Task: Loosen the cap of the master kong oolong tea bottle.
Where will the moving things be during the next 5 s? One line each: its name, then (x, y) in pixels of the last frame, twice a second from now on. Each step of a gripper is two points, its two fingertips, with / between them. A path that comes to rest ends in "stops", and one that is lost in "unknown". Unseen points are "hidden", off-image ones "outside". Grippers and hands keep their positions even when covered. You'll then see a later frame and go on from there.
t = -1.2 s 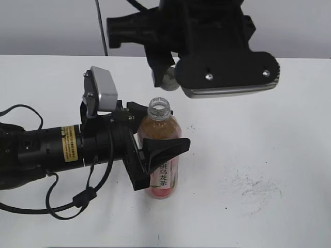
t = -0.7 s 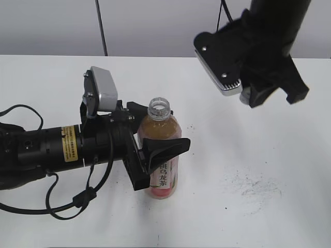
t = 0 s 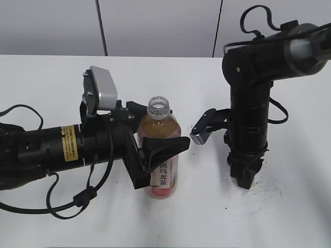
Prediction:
robot's left gripper: (178, 119)/(189, 139) (178, 120)/(189, 139) (176, 111)/(191, 138) (166, 60)/(186, 86) (98, 14)/(127, 35) outside outside outside outside outside outside
robot's right gripper: (243, 187)/(246, 177) (237, 187)/(249, 169) (233, 175)/(246, 159) (232, 161)/(247, 146) (225, 144)/(245, 132) (270, 121)/(295, 106) outside outside stops

